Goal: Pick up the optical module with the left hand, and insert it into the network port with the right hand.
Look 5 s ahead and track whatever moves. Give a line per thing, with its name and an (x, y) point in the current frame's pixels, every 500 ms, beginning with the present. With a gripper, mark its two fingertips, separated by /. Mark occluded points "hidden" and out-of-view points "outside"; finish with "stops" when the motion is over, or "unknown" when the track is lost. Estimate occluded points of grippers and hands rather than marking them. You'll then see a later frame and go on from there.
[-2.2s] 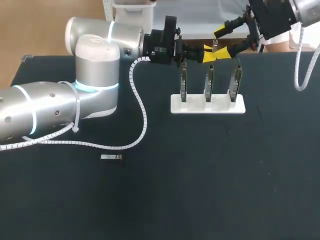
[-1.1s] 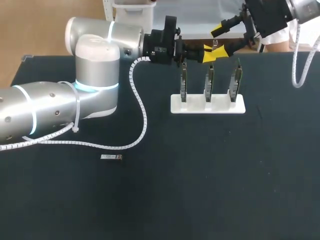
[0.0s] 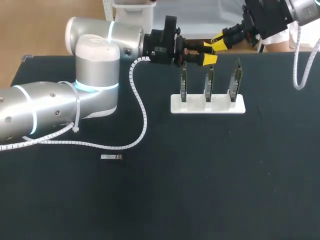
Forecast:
silver optical module: (214, 49) (214, 48) (214, 48) (214, 48) (214, 48) (214, 48) (214, 48) (214, 49) (213, 52) (211, 55) (211, 56)
robot's left gripper: (215, 51)/(216, 58) (215, 47)/(216, 63) (209, 45)/(211, 62) (202, 50)/(205, 68) (203, 53)/(205, 70) (203, 54)/(204, 70) (204, 56)/(205, 72) stops
robot's right gripper: (213, 46)/(213, 43) (214, 45)/(214, 42) (214, 45)/(214, 42) (214, 45)/(214, 42) (214, 45)/(214, 42) (214, 44)/(214, 42) (214, 45)/(214, 42) (214, 45)/(213, 43) (213, 49)/(213, 46) (211, 52)/(211, 49) (212, 54)/(211, 51)

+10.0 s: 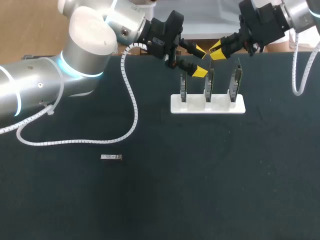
robot's right gripper: (212, 56)/(212, 53) (212, 55)/(211, 52) (212, 55)/(212, 52) (213, 55)/(212, 52) (212, 55)/(212, 52) (212, 54)/(212, 51) (212, 54)/(212, 51) (212, 54)/(212, 51) (212, 57)/(212, 54) (214, 61)/(213, 45) (227, 56)/(223, 40)

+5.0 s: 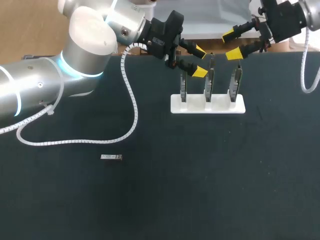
silver optical module: (211, 61) (211, 61) (211, 61) (211, 61) (211, 62) (211, 62) (211, 66) (211, 69) stops
robot's right gripper: (227, 56)/(223, 40) (222, 49)/(221, 39) (213, 42)/(213, 42) (209, 42)/(209, 42) (210, 46)/(210, 45) (211, 51)/(210, 50) (210, 56)/(210, 56) (210, 58)/(210, 58) (210, 60)/(210, 59) stops

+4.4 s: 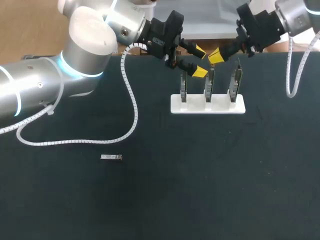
robot's left gripper: (204, 56)/(205, 73) (204, 56)/(205, 73) (204, 56)/(205, 73) (204, 56)/(205, 73) (204, 56)/(205, 73) (204, 56)/(205, 73) (204, 56)/(205, 73) (204, 56)/(205, 73) (209, 42)/(209, 61) (188, 14)/(187, 38) (135, 39)/(135, 64)
robot's right gripper: (210, 60)/(210, 60) (210, 61)/(210, 61) (209, 61)/(209, 61) (220, 50)/(220, 50) (242, 54)/(242, 54) (252, 55)/(252, 55) (255, 56)/(255, 56) (256, 62)/(252, 51) (257, 65)/(251, 48) stops

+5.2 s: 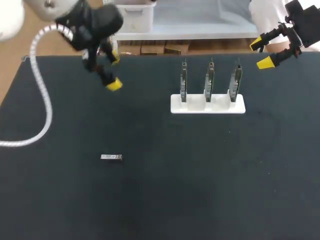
robot's left gripper: (114, 63)/(117, 87) (105, 78)/(114, 100) (101, 97)/(108, 122) (93, 131)/(98, 160) (100, 133)/(103, 161) (101, 138)/(99, 165) (99, 143)/(97, 170) (101, 144)/(100, 169) (104, 146)/(101, 171) (104, 148)/(102, 173) (105, 147)/(103, 173)

